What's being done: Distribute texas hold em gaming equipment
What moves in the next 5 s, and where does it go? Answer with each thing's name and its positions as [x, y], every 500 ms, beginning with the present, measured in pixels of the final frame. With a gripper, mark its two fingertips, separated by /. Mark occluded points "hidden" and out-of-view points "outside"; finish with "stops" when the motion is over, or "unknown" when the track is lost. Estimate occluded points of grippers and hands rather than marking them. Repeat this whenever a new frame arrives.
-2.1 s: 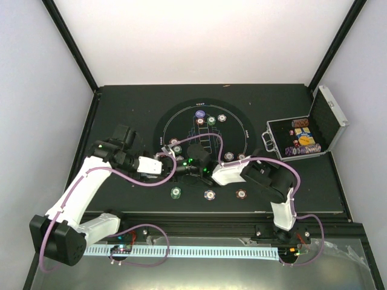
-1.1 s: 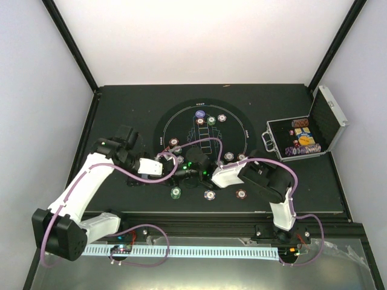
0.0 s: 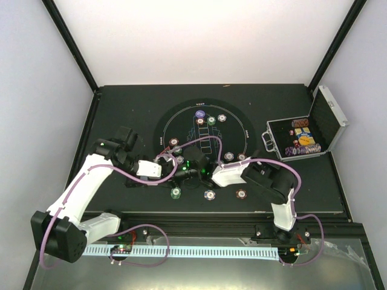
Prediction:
blue-backed playing card: [150, 175] [149, 175] [151, 175] [152, 175] [155, 174] [162, 158] [167, 134] [164, 136] stops
right gripper: [155, 174]/[157, 181] [154, 170]/[156, 178] [163, 170]/[164, 178] [165, 170]/[167, 178] [169, 169]/[170, 176] [173, 155]/[175, 160] [173, 132]/[174, 134] [167, 130]/[169, 133] [176, 126]/[180, 136] [171, 150]/[172, 163] [164, 165]/[165, 178]

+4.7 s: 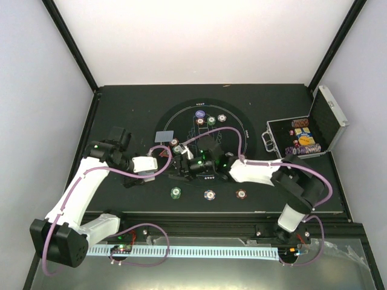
blue-backed playing card: [147, 173] [147, 172] [147, 172] [148, 172] [153, 173] [158, 171] [173, 150] [184, 135] [193, 125] [202, 114] [203, 113]
right gripper: [169, 161]/[169, 176] [160, 168]/[162, 179] [152, 170]/[155, 179] [155, 171]/[157, 179] [161, 170]/[163, 177] [166, 167]/[167, 171] [177, 148]/[177, 151] [188, 132]/[189, 135] [200, 118]/[203, 124] [211, 105]/[217, 112] [204, 130]/[208, 141]

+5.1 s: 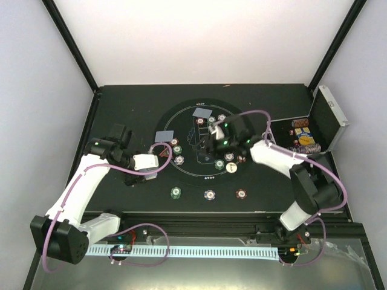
blue-backed playing card: [148, 170] [148, 170] [148, 171] [149, 172] [153, 172] [159, 171] [179, 161] [198, 154] [209, 148] [212, 148] [213, 149]
right gripper: [196, 145]/[200, 157] [166, 163]/[165, 176] [160, 168]/[160, 179] [157, 169]/[159, 178] [160, 169]/[161, 177] [166, 168]/[167, 172] [182, 159]/[183, 161] [198, 151]/[199, 153] [209, 145]/[211, 147] [218, 139]/[222, 142] [215, 134]/[223, 138]

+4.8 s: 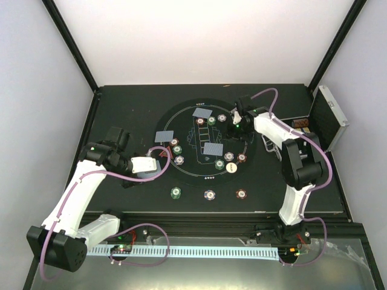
blue-backed playing card: [213, 149] [213, 149] [213, 151] [215, 158] hidden hidden hidden [215, 158] stops
blue-backed playing card: [151, 170] [151, 170] [151, 170] [151, 170] [151, 171] [151, 171] [152, 172] [159, 165] [167, 147] [164, 136] [163, 136]
right gripper: [223, 135]/[232, 139] [204, 134]/[212, 138] [205, 141]/[212, 145] [200, 151]/[205, 155] [172, 158]/[173, 170] [160, 164]/[163, 174] [159, 167]/[161, 172] [167, 161]/[168, 164] [172, 144]/[173, 146] [168, 132]/[169, 134] [171, 131]/[175, 135]

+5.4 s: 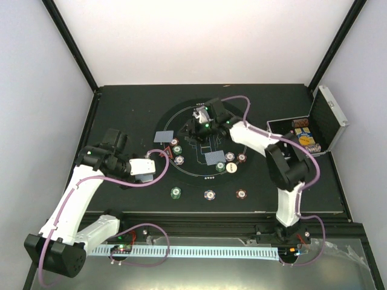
blue-backed playing card: [144, 174] [144, 173] [145, 173] [145, 173] [146, 173] [149, 174] [151, 174] [159, 167] [186, 128] [204, 105] [204, 109]
right gripper: [177, 132]/[184, 140] [167, 159]/[168, 173] [158, 167]/[159, 179] [151, 170]/[153, 179] [153, 170]/[155, 178] [157, 170]/[159, 176] [161, 169]/[163, 175] [169, 163]/[169, 167] [193, 127]/[194, 129] [209, 103]/[210, 105] [211, 103]/[216, 109]

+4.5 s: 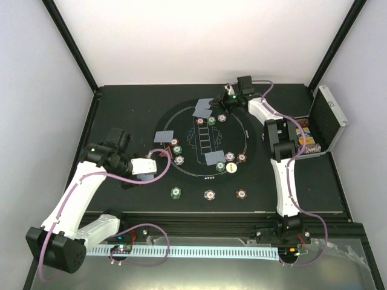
blue-backed playing card: [145, 173] [145, 173] [145, 174] [145, 176] [145, 176] [146, 176] [149, 177] [155, 177] [159, 178] [172, 173] [205, 159]
right gripper: [209, 102]/[210, 104] [211, 103]/[216, 109] [203, 120]/[208, 129] [173, 161]/[175, 170] [162, 169]/[162, 181] [157, 171]/[158, 182] [157, 173]/[159, 181] [164, 173]/[166, 180] [169, 173]/[170, 177] [175, 167]/[176, 170] [204, 156]/[204, 158]

